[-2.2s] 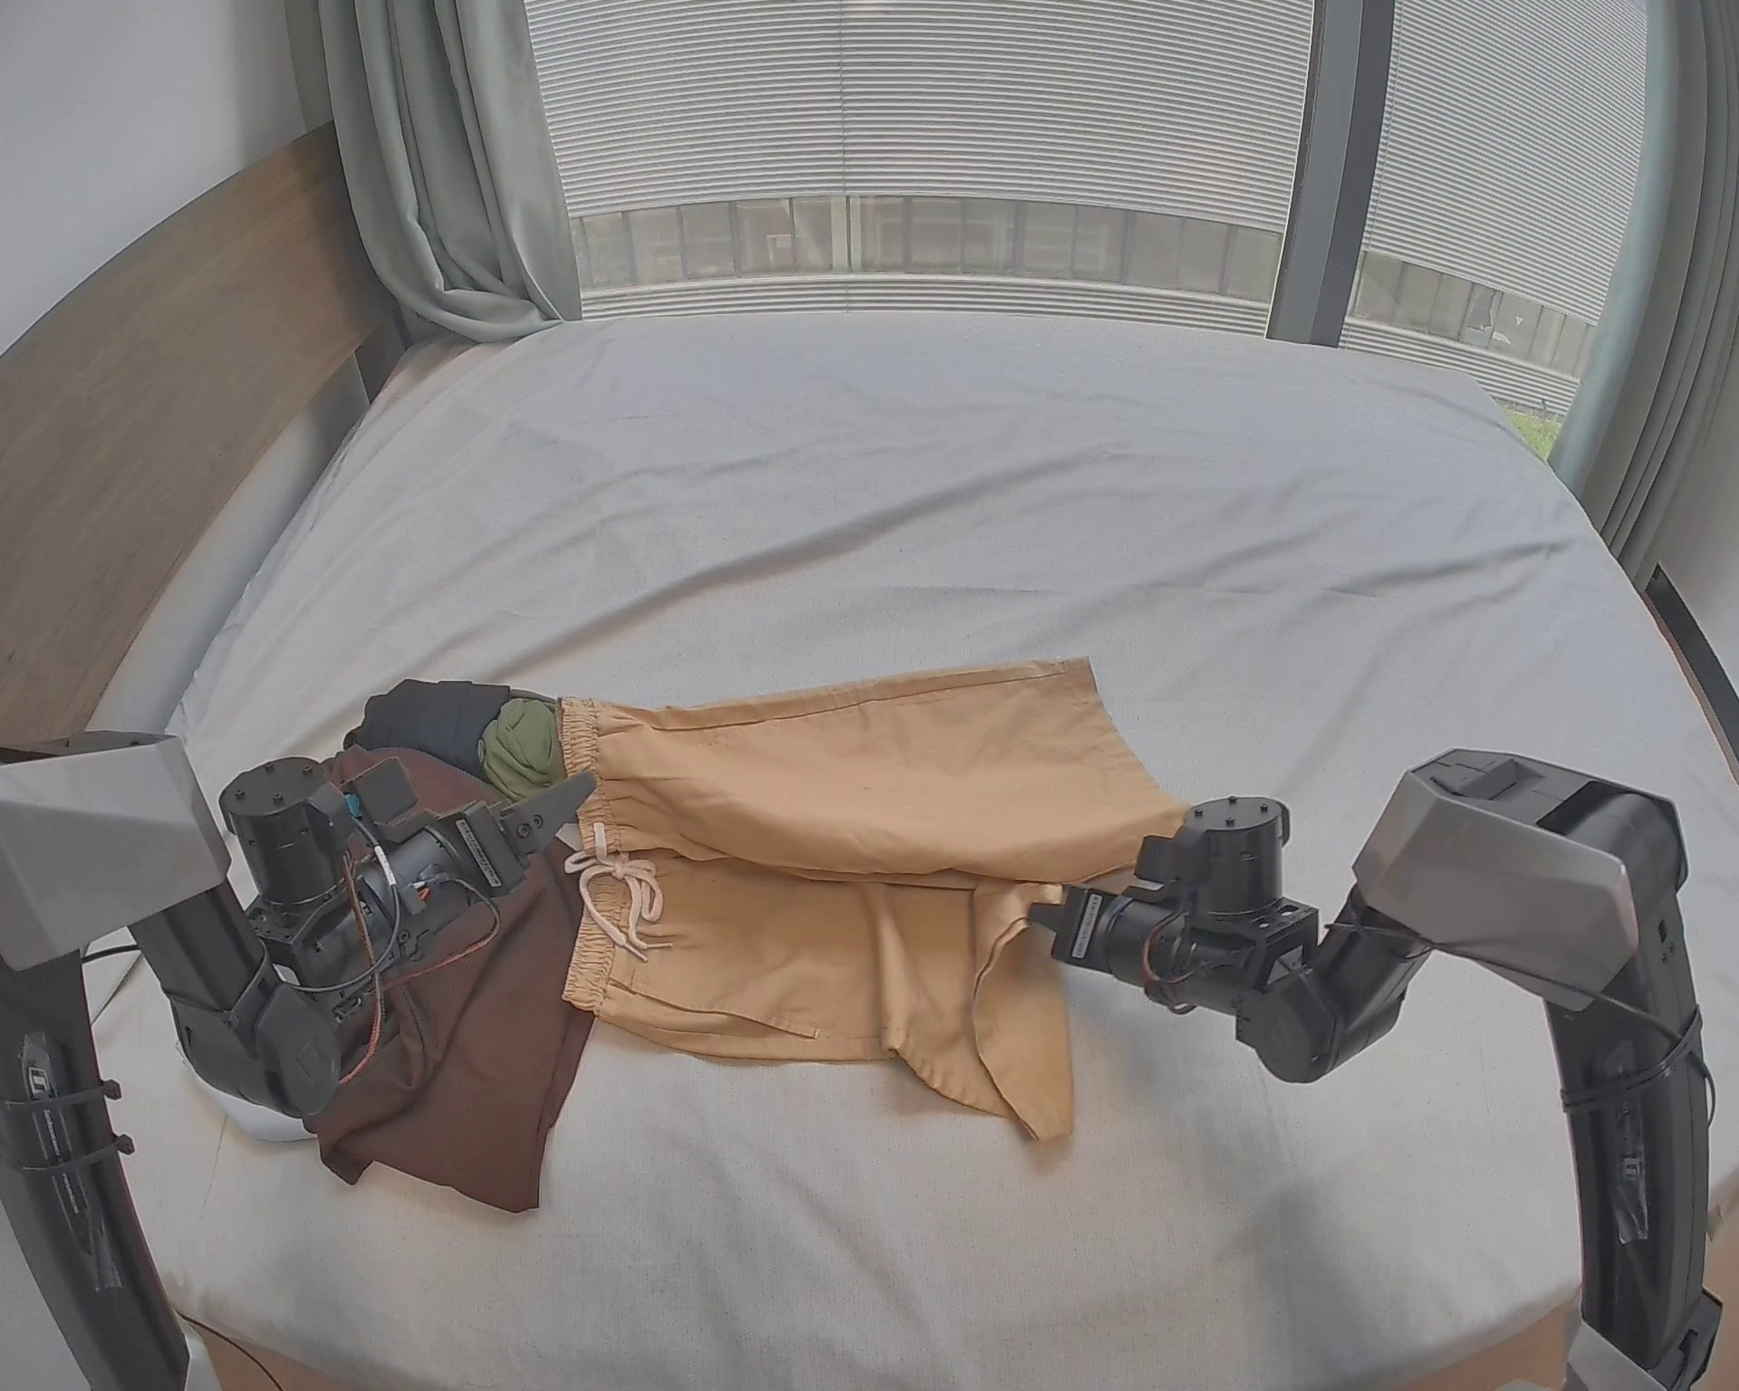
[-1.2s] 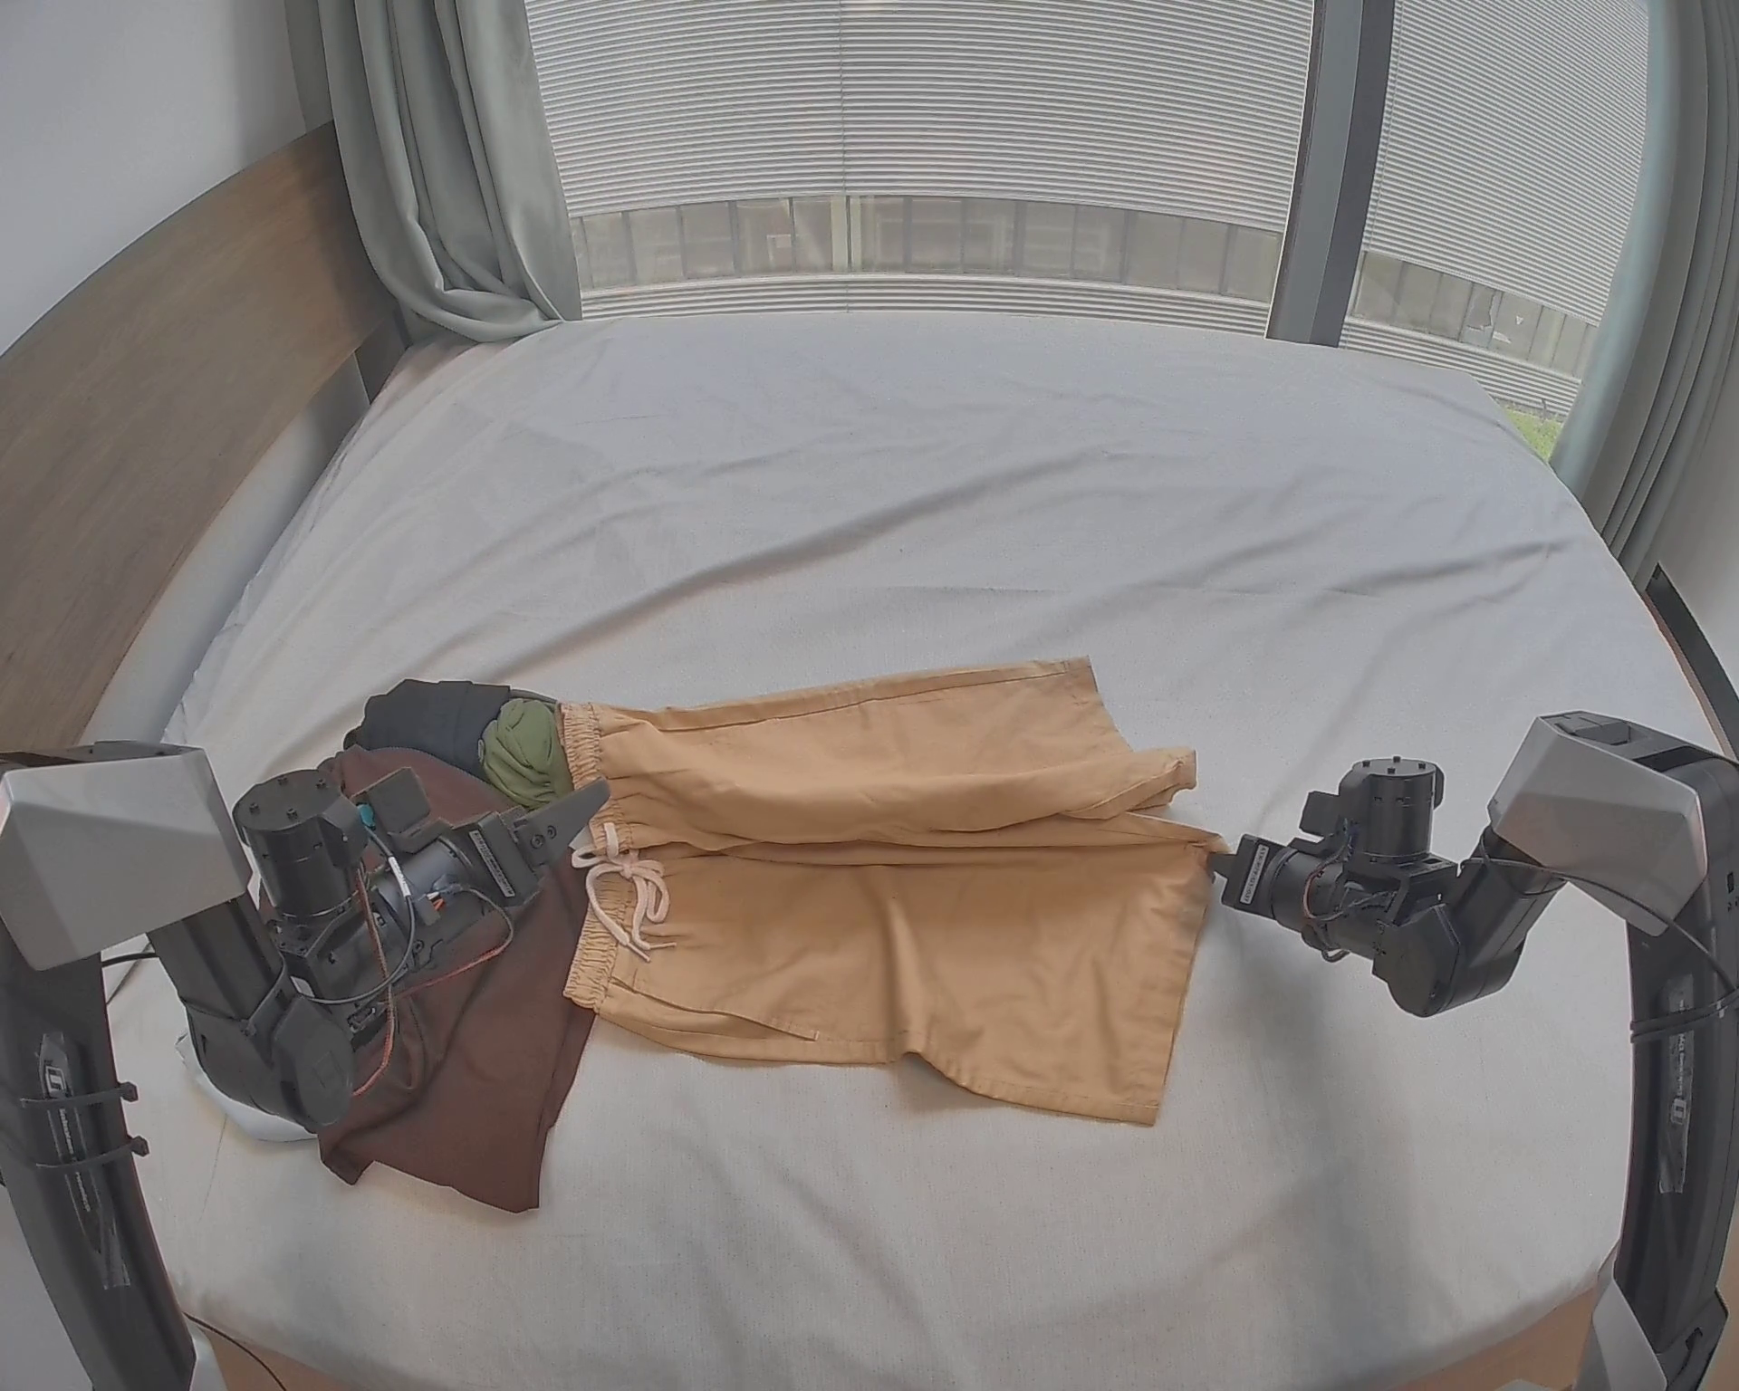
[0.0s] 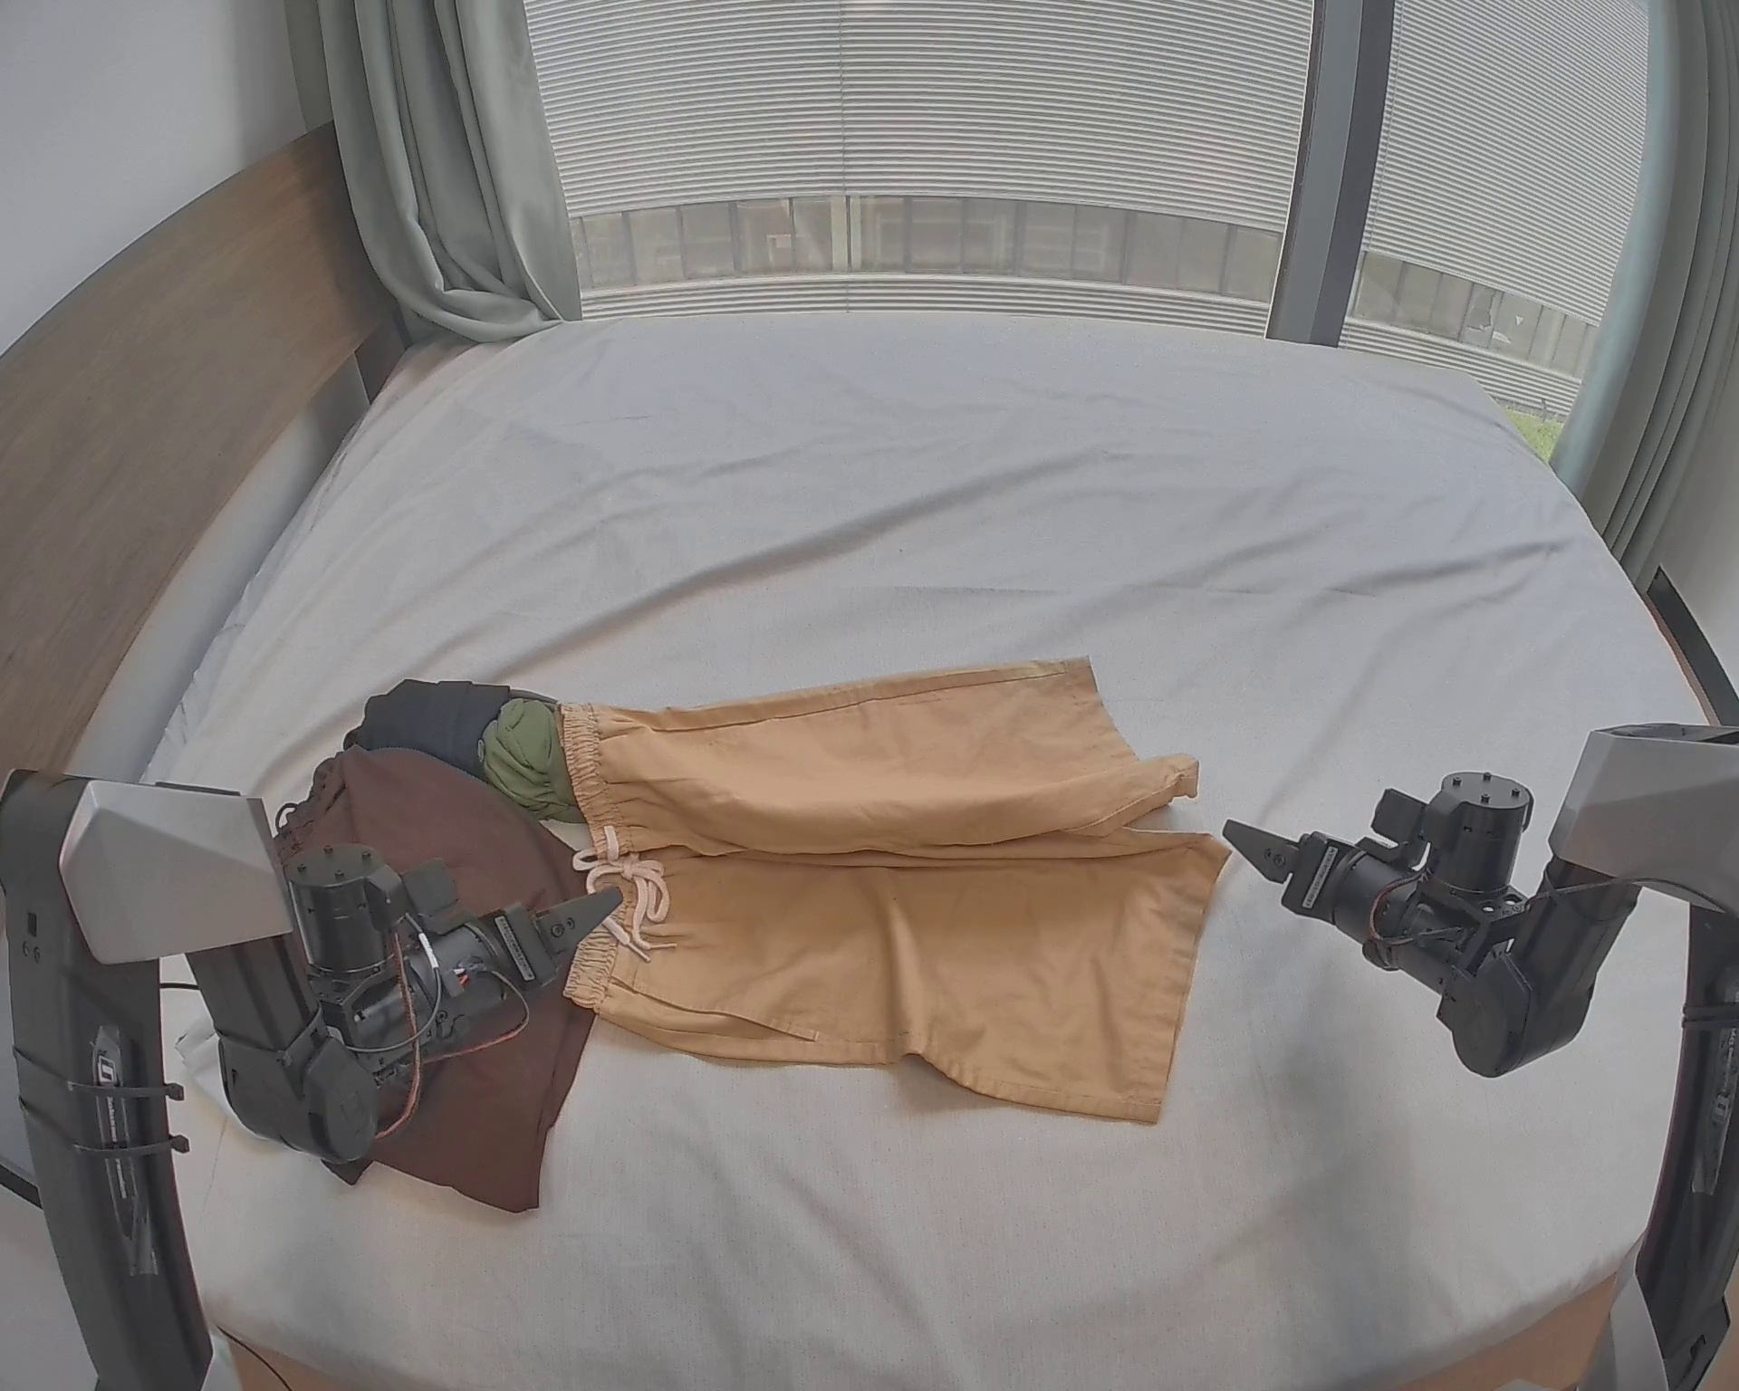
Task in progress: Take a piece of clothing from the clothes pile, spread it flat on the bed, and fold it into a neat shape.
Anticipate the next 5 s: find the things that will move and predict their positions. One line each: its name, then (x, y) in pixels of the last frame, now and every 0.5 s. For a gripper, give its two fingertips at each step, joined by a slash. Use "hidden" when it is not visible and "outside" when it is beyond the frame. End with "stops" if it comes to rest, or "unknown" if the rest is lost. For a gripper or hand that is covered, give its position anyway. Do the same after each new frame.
tan drawstring shorts: (894, 880) (894, 880) (894, 880) (894, 880) (894, 880) (894, 880) (894, 880) (894, 880) (893, 886) (892, 916) (897, 946)
robot's left gripper: (537, 916)/(614, 890) (560, 968)/(638, 943) (574, 979)/(651, 953) (608, 964)/(614, 962) (607, 960)/(613, 958) (607, 961)/(613, 959) (608, 960)/(614, 958) (609, 960)/(615, 958) (606, 965)/(612, 963) (578, 1022)/(584, 1020) (554, 1091)/(561, 1090)
robot's right gripper: (1233, 822)/(1311, 846) (1232, 820)/(1310, 844) (1232, 817)/(1310, 842) (1222, 847)/(1301, 869) (1162, 1002)/(1242, 1012) (1115, 1061)/(1195, 1070) (1085, 1070)/(1164, 1085) (1097, 1079)/(1143, 1088) (1127, 1089)/(1132, 1090) (1182, 1118)/(1186, 1118) (1227, 1161)/(1232, 1161)

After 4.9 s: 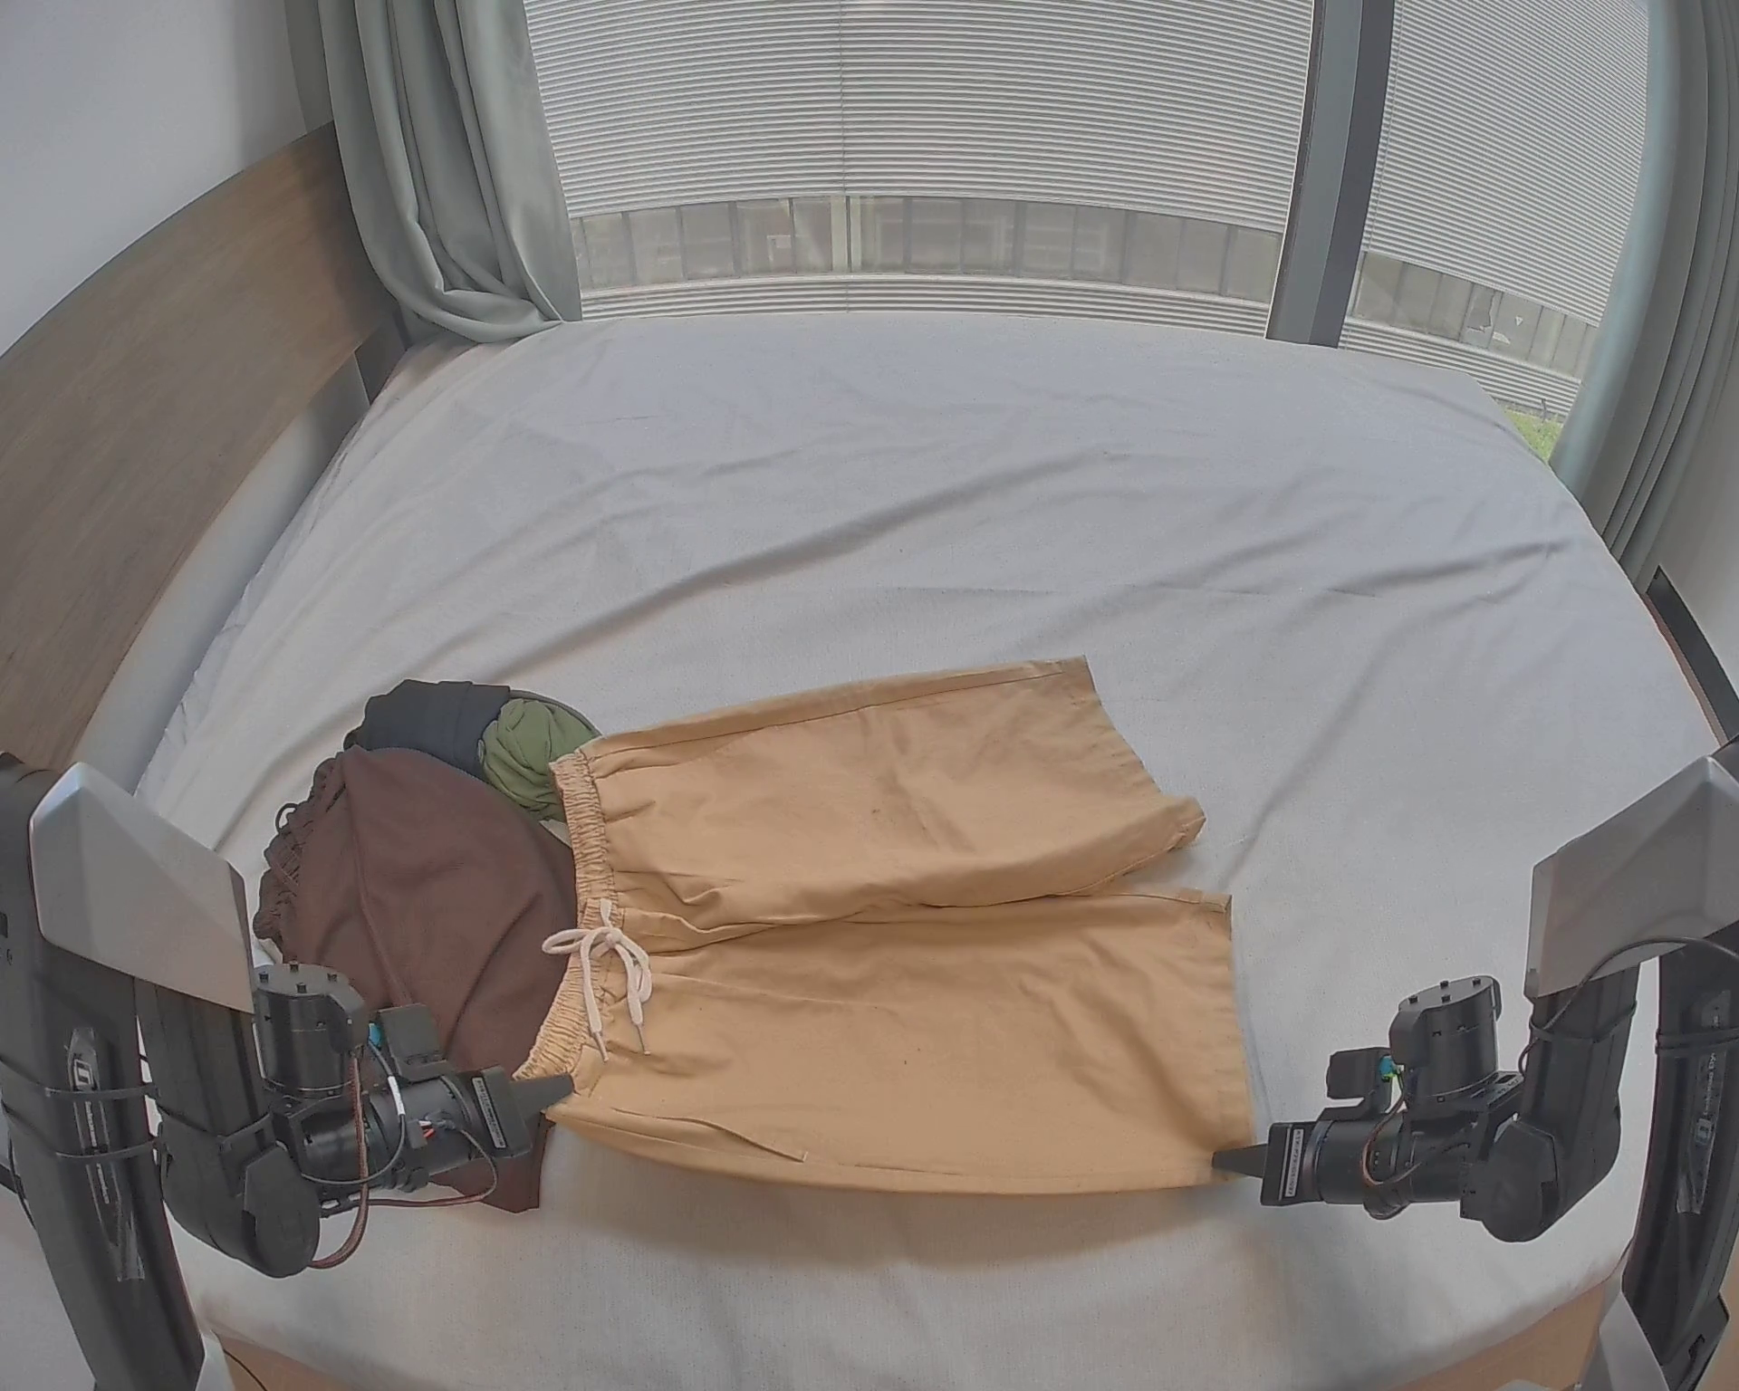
tan drawstring shorts: (897, 940) (897, 970) (897, 986) (894, 973) (880, 925) (878, 900) (880, 875) (891, 856) (894, 840) (894, 834) (889, 825)
robot's left gripper: (556, 1078)/(563, 1077) (543, 1134)/(550, 1134) (541, 1171)/(548, 1171) (543, 1150)/(550, 1151) (541, 1046)/(547, 1045) (537, 1008)/(543, 1006) (539, 987)/(545, 984) (540, 950)/(545, 947) (533, 918)/(538, 914) (545, 894)/(550, 889) (545, 867)/(550, 861)
robot's right gripper: (1222, 1151)/(1227, 1150) (1237, 1189)/(1242, 1188) (1247, 1208)/(1252, 1207) (1240, 1161)/(1245, 1160) (1239, 1021)/(1243, 1021) (1234, 926)/(1238, 926) (1224, 812)/(1228, 813) (1221, 725)/(1225, 727) (1188, 637)/(1192, 640) (1163, 639)/(1168, 641) (1148, 616)/(1152, 618)

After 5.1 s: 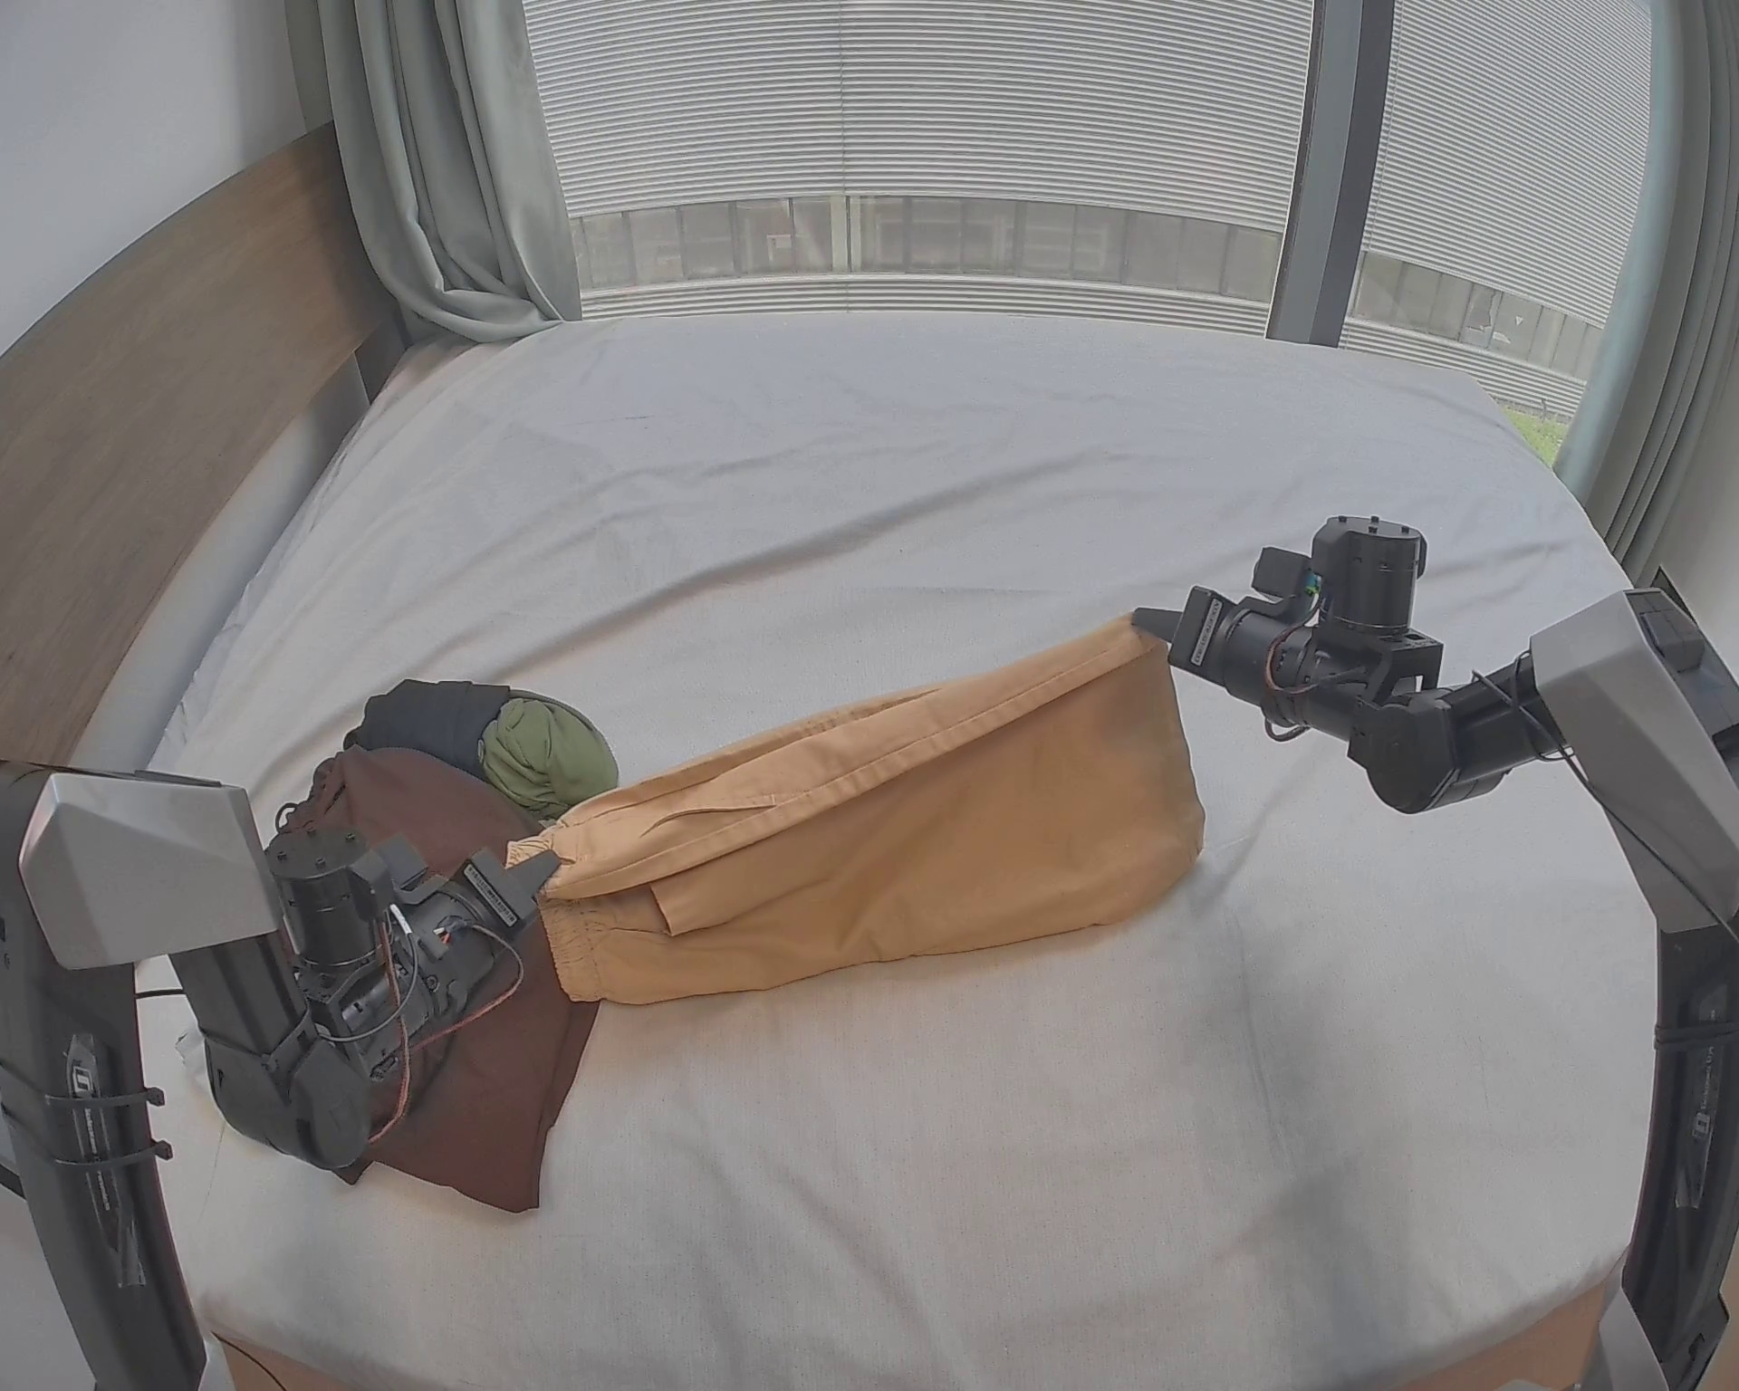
robot's left gripper: (544, 861)/(548, 856) (547, 856)/(552, 851) (505, 866)/(565, 801) (492, 835)/(553, 765) (511, 772)/(578, 715) (507, 789)/(600, 784) (512, 808)/(607, 802) (518, 824)/(613, 818) (521, 834)/(615, 828) stops
robot's right gripper: (1142, 614)/(1146, 616) (1120, 622)/(1124, 624) (1083, 575)/(1149, 610) (1099, 588)/(1177, 633) (1166, 629)/(1231, 673) (1161, 756)/(1222, 788) (1122, 840)/(1182, 880) (1083, 858)/(1146, 901) (1024, 862)/(1090, 904) (1006, 835)/(1061, 888) (1038, 869)/(1041, 872)

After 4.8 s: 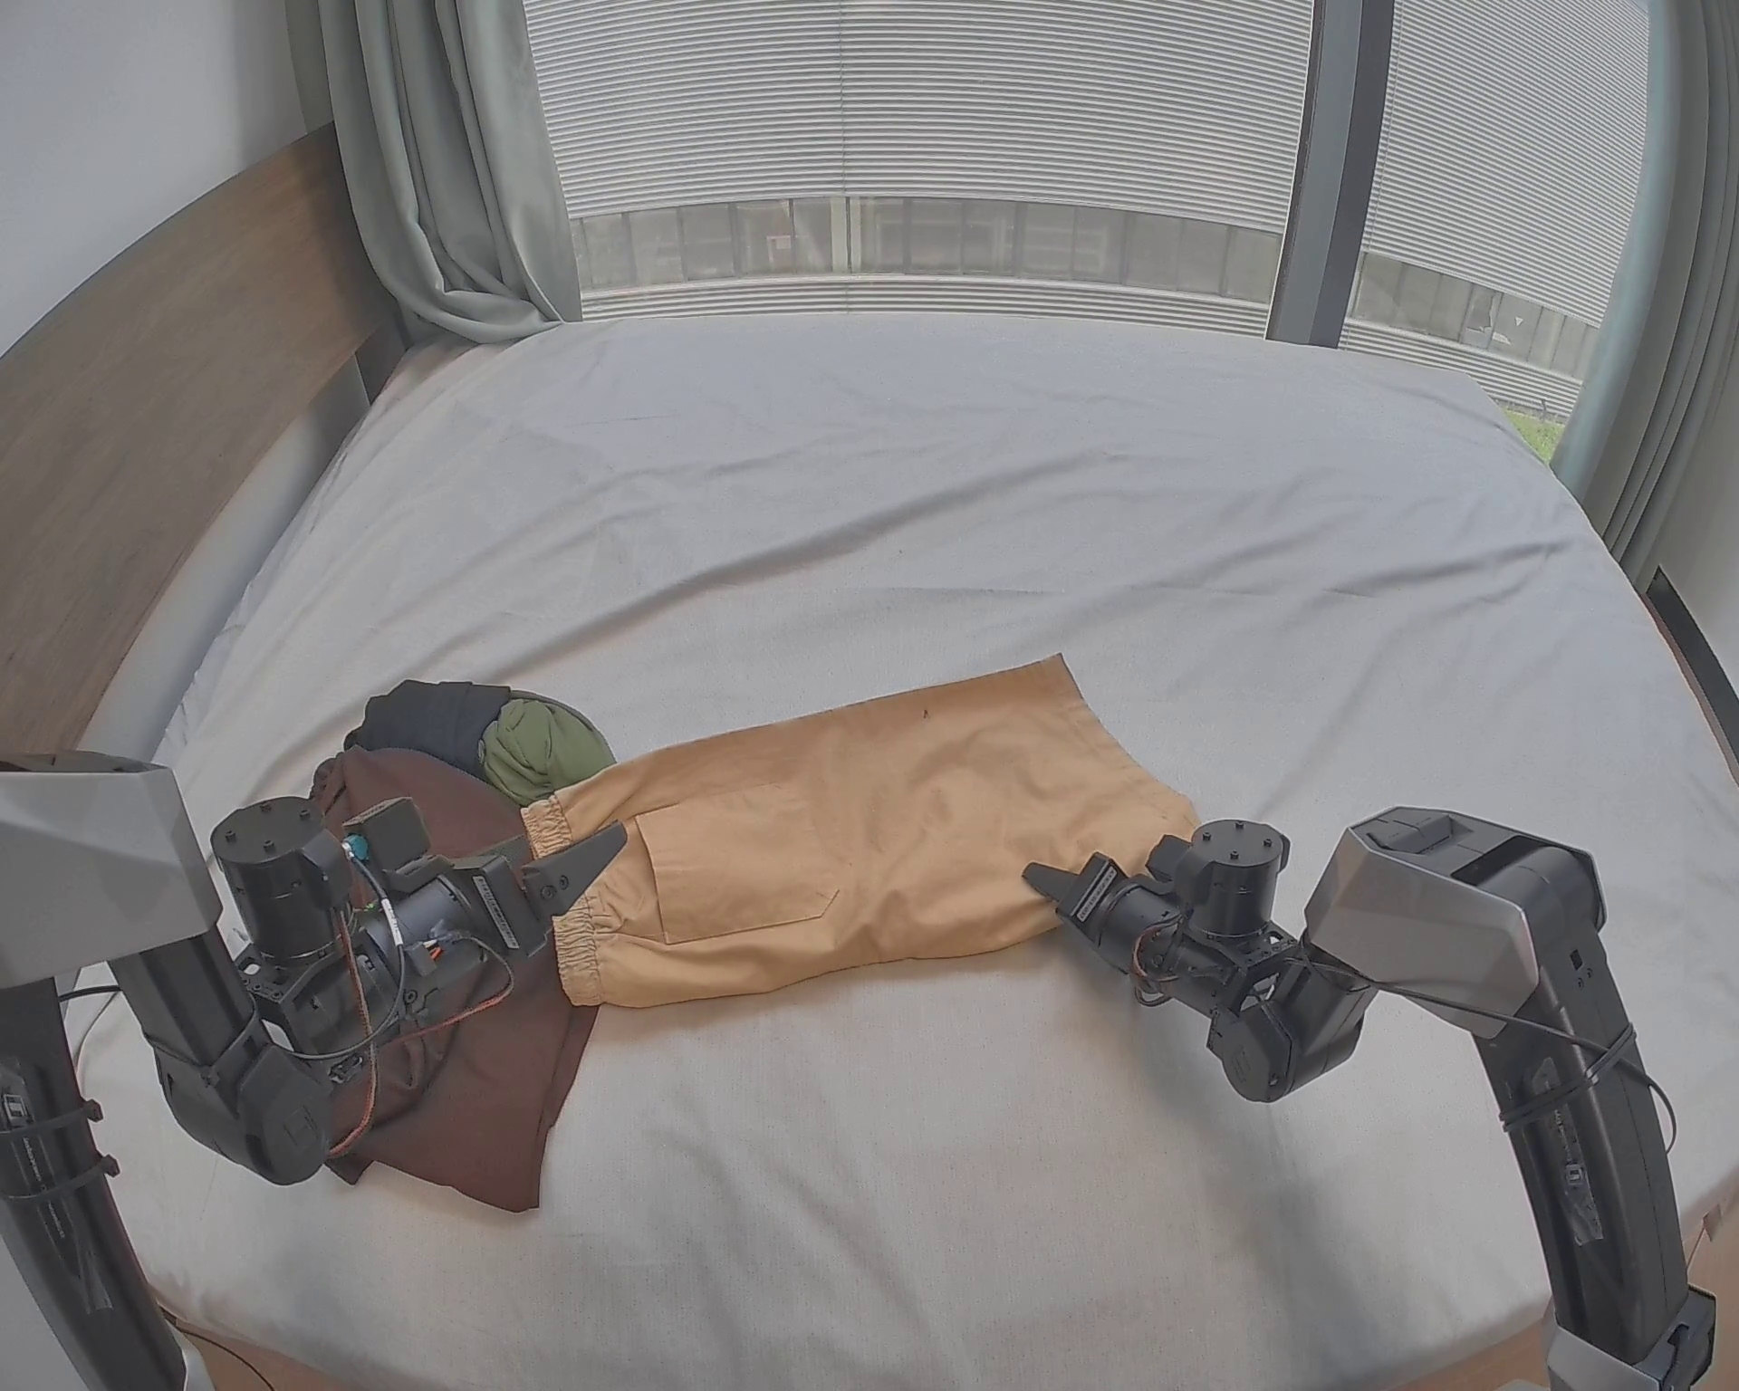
tan drawstring shorts: (867, 837) (881, 854) (920, 897) (954, 937) (977, 964) (995, 987) stops
robot's left gripper: (524, 839)/(616, 829) (525, 842)/(616, 830) (520, 842)/(609, 827) (517, 846)/(605, 829) (538, 879)/(625, 866) (554, 879)/(635, 871) (571, 889)/(645, 872) (583, 907)/(655, 891) (602, 956)/(675, 939) (622, 999)/(695, 982) (647, 1008)/(721, 993)
robot's right gripper: (1033, 865)/(1042, 874) (1051, 890)/(1055, 893) (1088, 953)/(1092, 955) (1149, 1034)/(1153, 1036) (1177, 1062)/(1182, 1064) (1156, 1069)/(1221, 1098) (1160, 1147)/(1239, 1161) (1156, 992)/(1209, 1005) (1172, 961)/(1223, 976) stops

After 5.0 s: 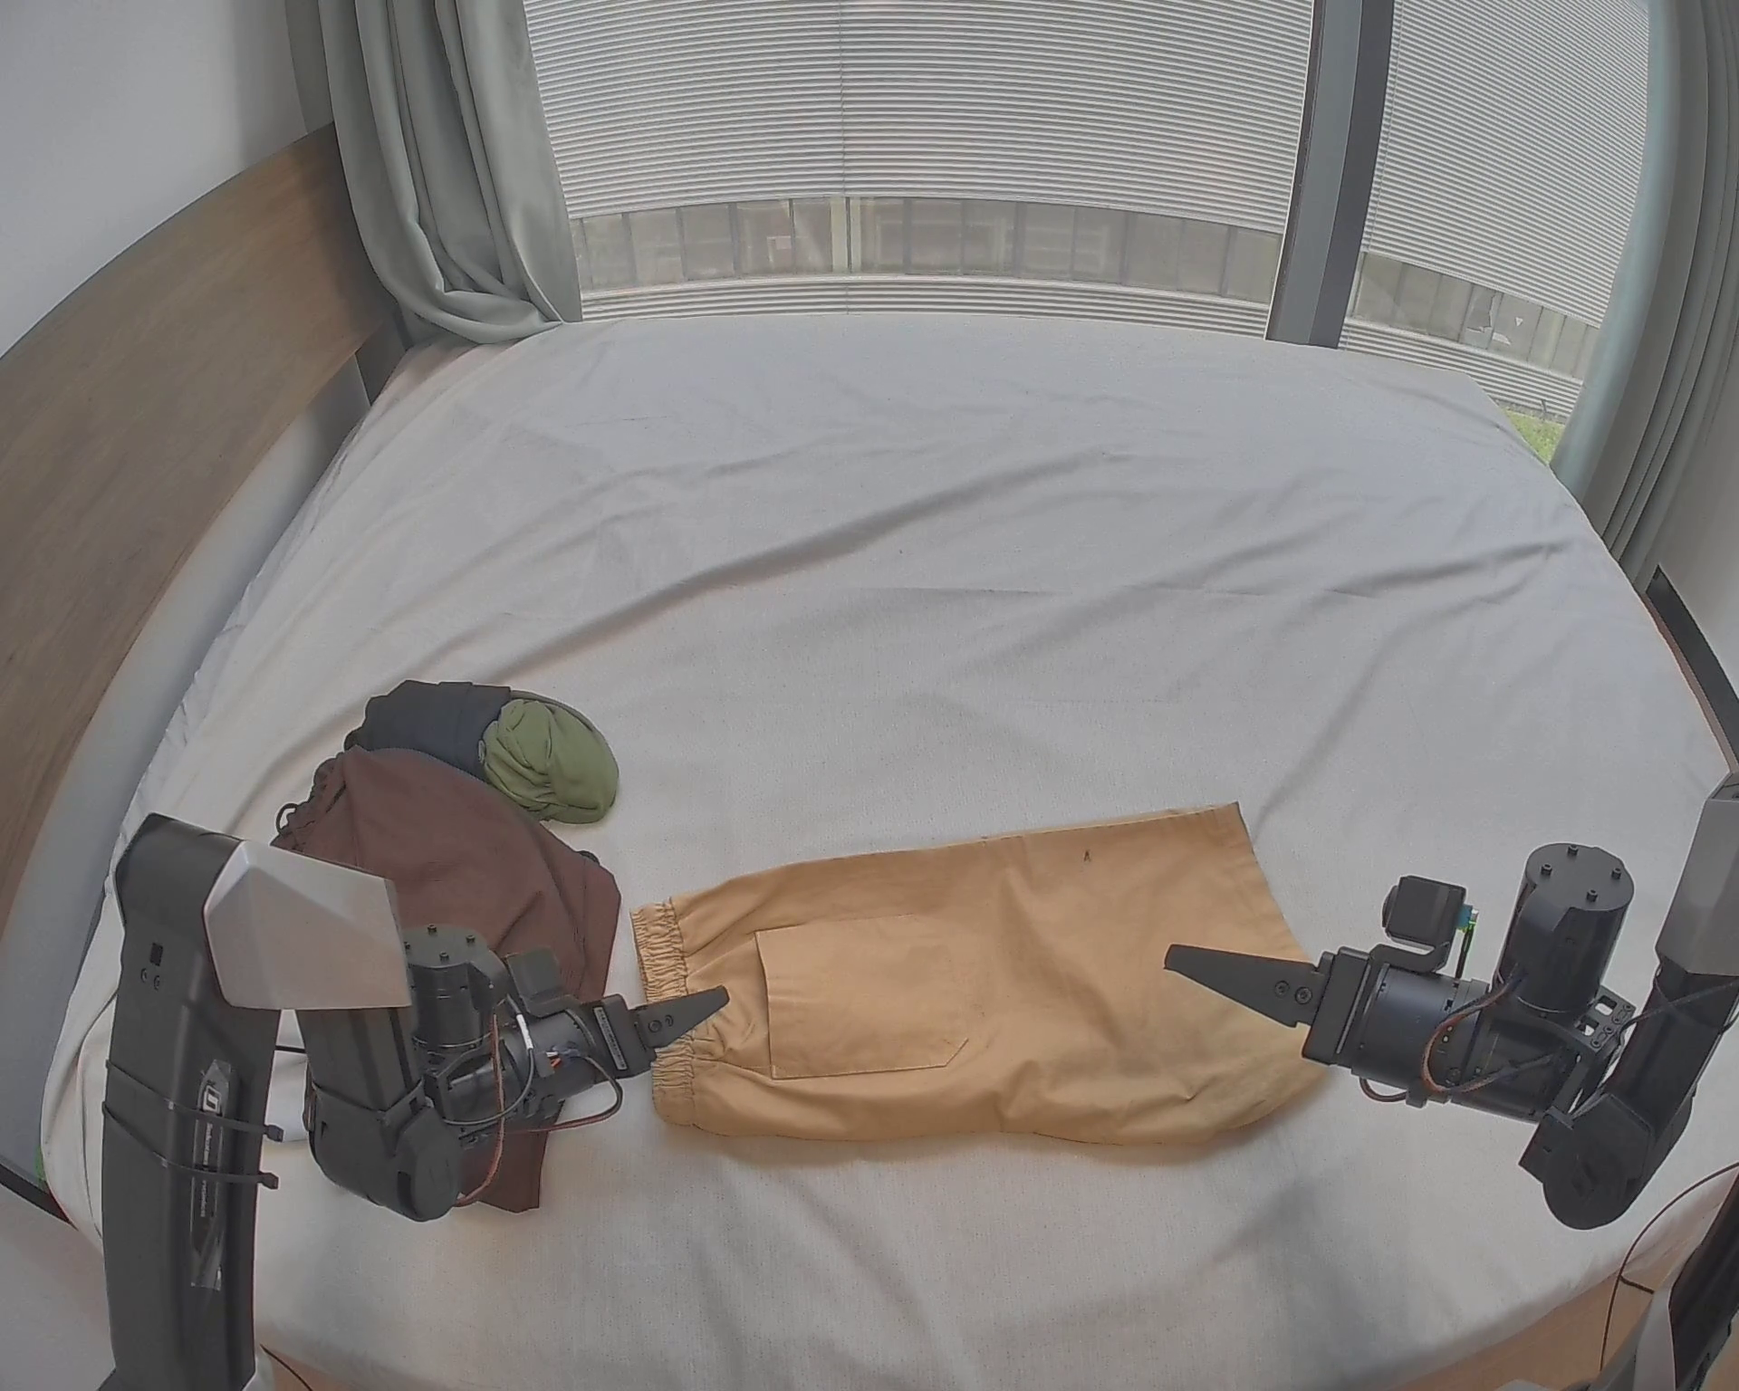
tan drawstring shorts: (995, 989) (995, 989) (995, 989) (988, 985) (956, 981) (896, 984) (875, 989) (910, 984) (959, 965) (982, 966) (1005, 970)
robot's left gripper: (647, 1008)/(721, 993) (677, 1018)/(752, 1005) (695, 1017)/(768, 996) (718, 1003)/(728, 1000) (693, 964)/(702, 959) (611, 967)/(619, 961) (588, 957)/(596, 951) (709, 920)/(717, 915) (830, 889)/(839, 884) (882, 885)/(892, 880) (958, 891)/(969, 886)
robot's right gripper: (1176, 949)/(1225, 966) (1172, 951)/(1222, 967) (1170, 953)/(1220, 969) (1170, 955)/(1221, 971) (1174, 951)/(1225, 969) (1173, 952)/(1224, 970) (1171, 955)/(1222, 973) (1172, 954)/(1223, 973) (1173, 948)/(1224, 968) (1184, 927)/(1234, 950) (1210, 882)/(1258, 911)

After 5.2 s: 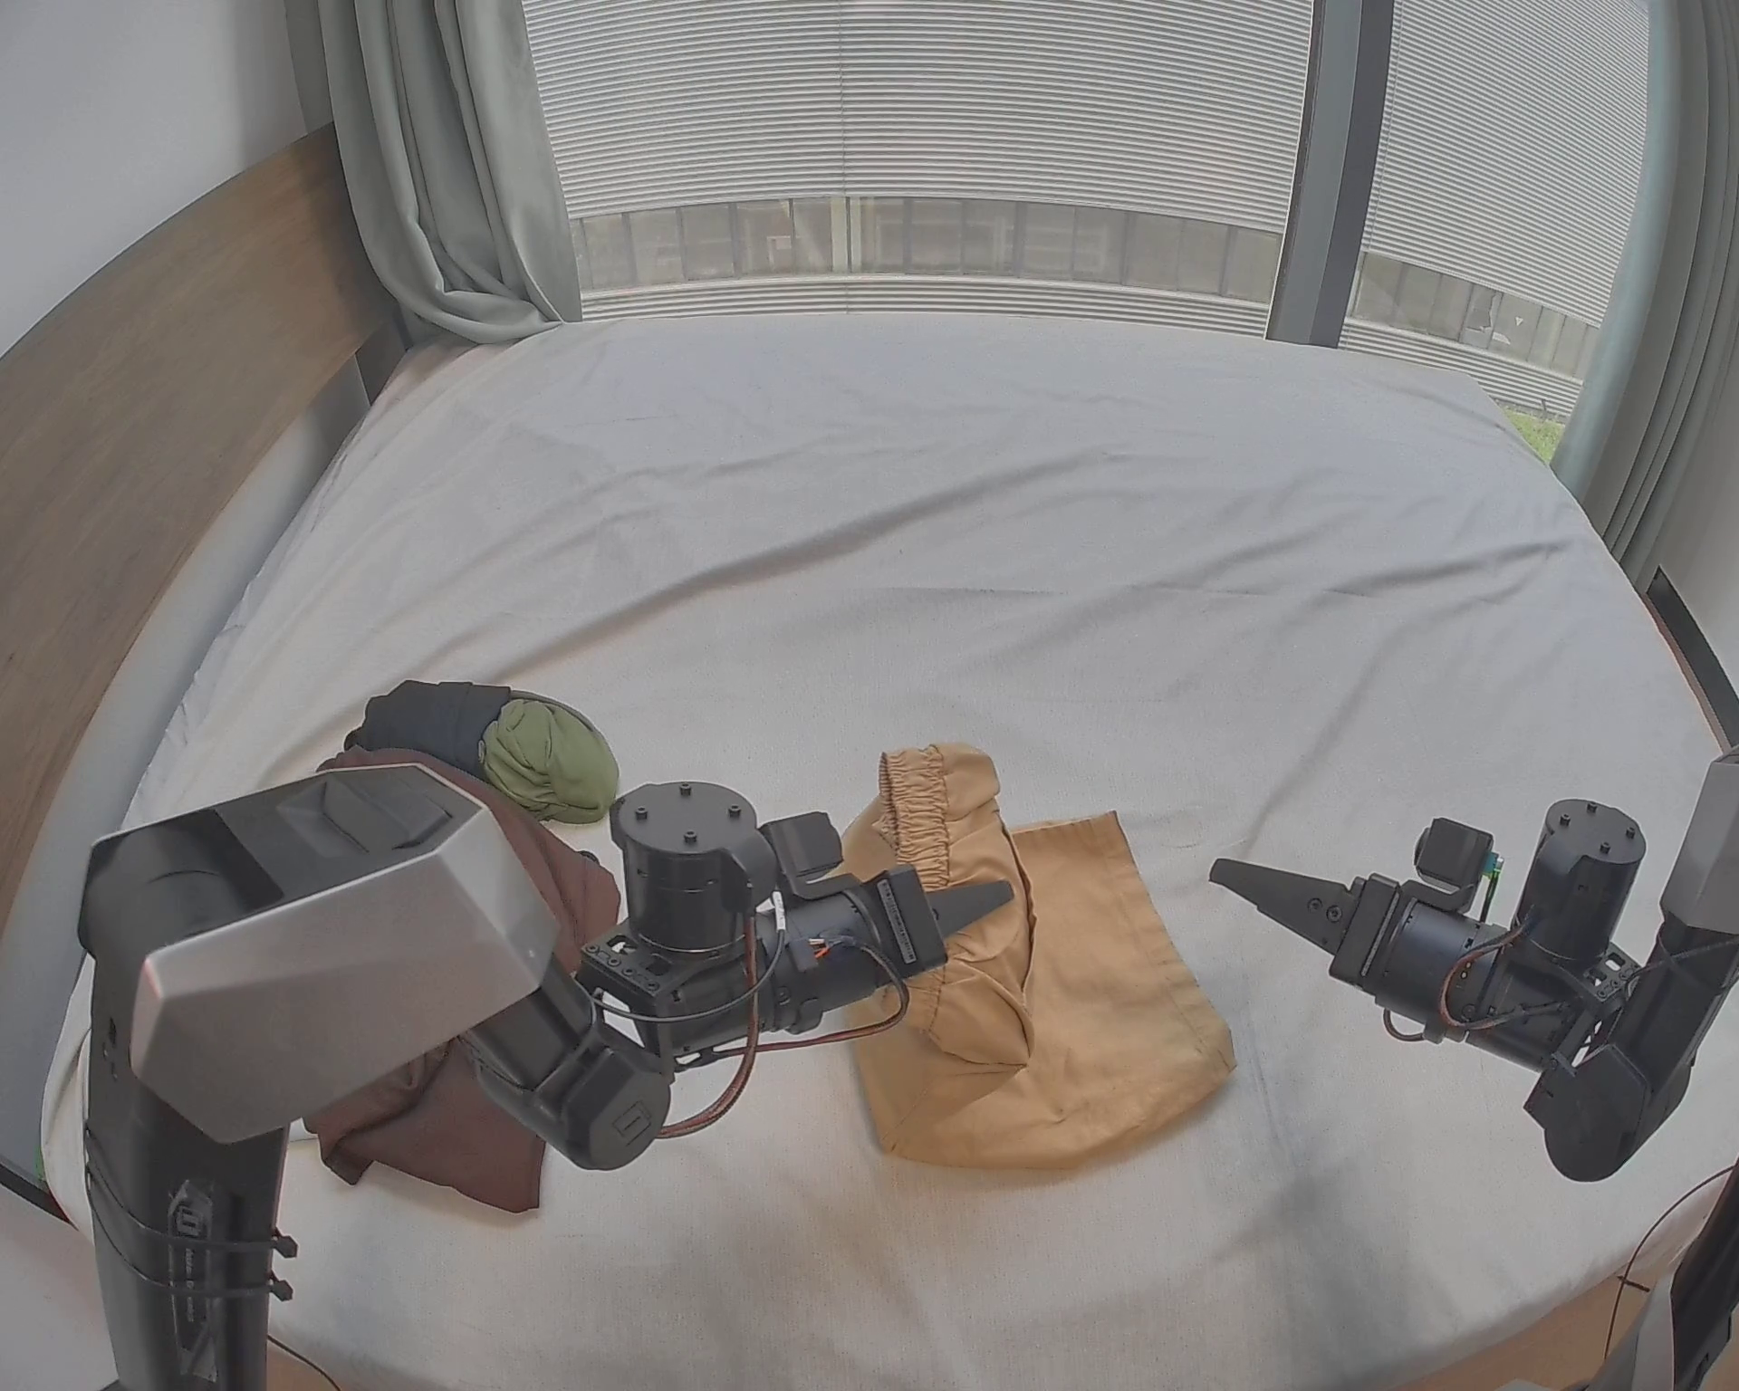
robot's left gripper: (991, 891)/(1002, 886) (1061, 910)/(1072, 905) (1046, 922)/(1132, 886) (1012, 906)/(1102, 867) (890, 916)/(981, 879) (674, 921)/(765, 939) (485, 907)/(566, 993) (479, 959)/(559, 1043) (487, 975)/(566, 1057) stops
robot's right gripper: (1220, 865)/(1266, 896) (1242, 829)/(1285, 865) (1246, 823)/(1289, 860) (1240, 834)/(1284, 869) (1235, 843)/(1280, 878) (1217, 866)/(1264, 898) (1202, 893)/(1252, 924) (1200, 928)/(1256, 958) (1182, 999)/(1246, 1026) (1174, 1024)/(1240, 1051) (1161, 1028)/(1229, 1056)

